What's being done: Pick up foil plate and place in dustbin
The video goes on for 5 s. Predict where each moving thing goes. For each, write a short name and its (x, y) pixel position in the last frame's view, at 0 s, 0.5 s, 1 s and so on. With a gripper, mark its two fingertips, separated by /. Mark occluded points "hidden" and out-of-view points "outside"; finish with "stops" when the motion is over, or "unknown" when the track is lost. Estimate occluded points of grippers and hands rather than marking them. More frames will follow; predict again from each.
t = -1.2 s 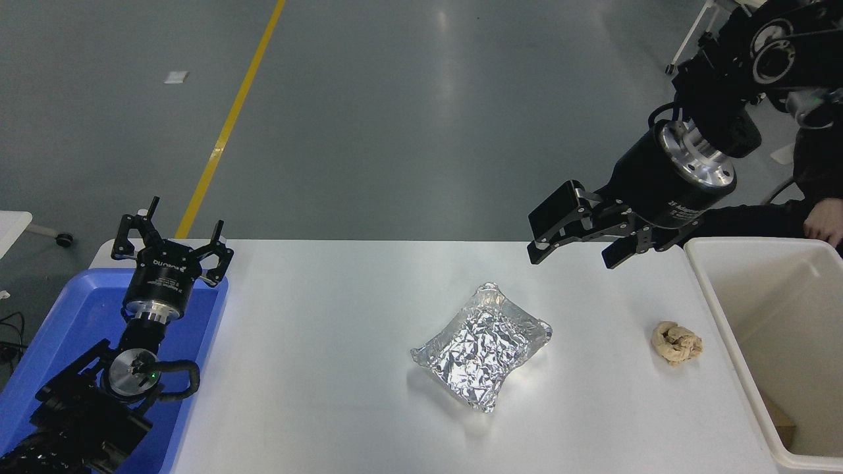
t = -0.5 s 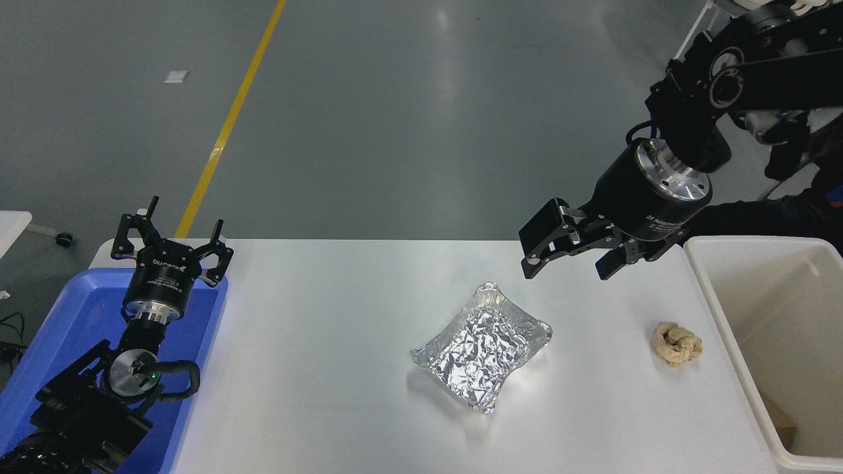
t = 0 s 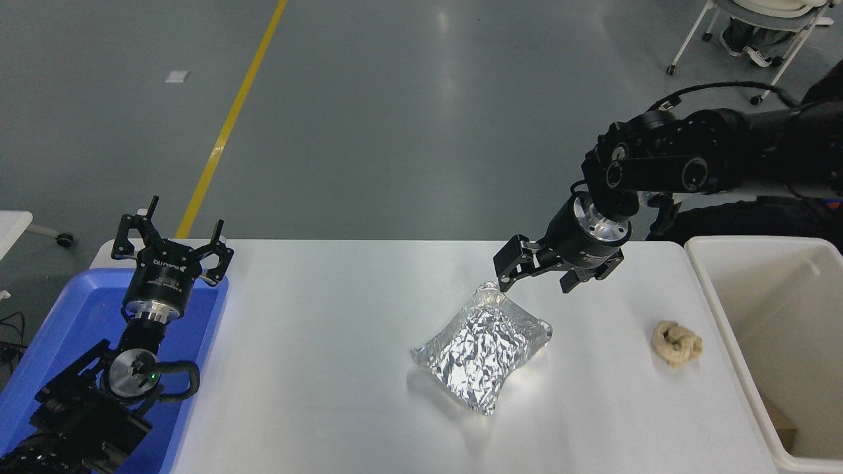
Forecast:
crumpled silver foil plate: (482, 346) (482, 346) (482, 346) (487, 354) (491, 356) (486, 302) (520, 231) (585, 210) (731, 237) (817, 278) (810, 334)
robot's right gripper: (516, 283)/(574, 283) (501, 334)/(553, 340) (514, 351)/(563, 363) (541, 363)/(541, 363) (540, 354)/(540, 354) (534, 282)/(534, 282) (577, 191)/(577, 191) (631, 173)/(631, 173) (815, 218)/(815, 218) outside outside

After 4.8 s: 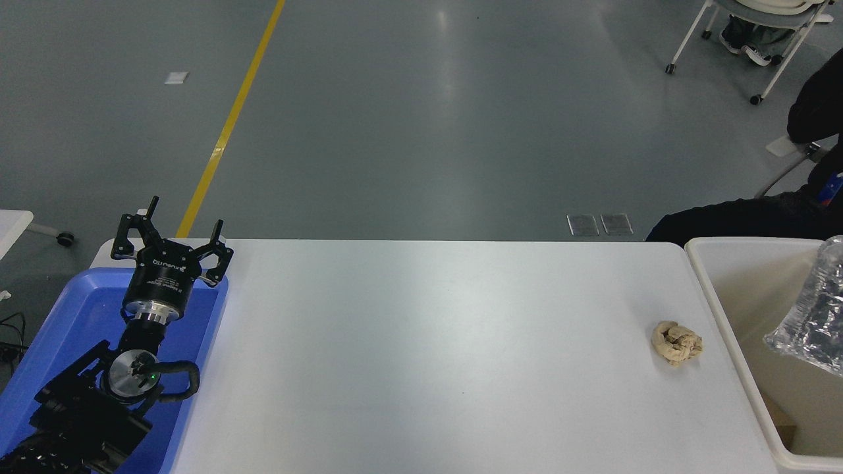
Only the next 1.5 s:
crumpled silver foil plate: (832, 313) (774, 370) hidden hidden
robot's right gripper: outside outside (766, 270)/(831, 287) (570, 247)/(626, 262)

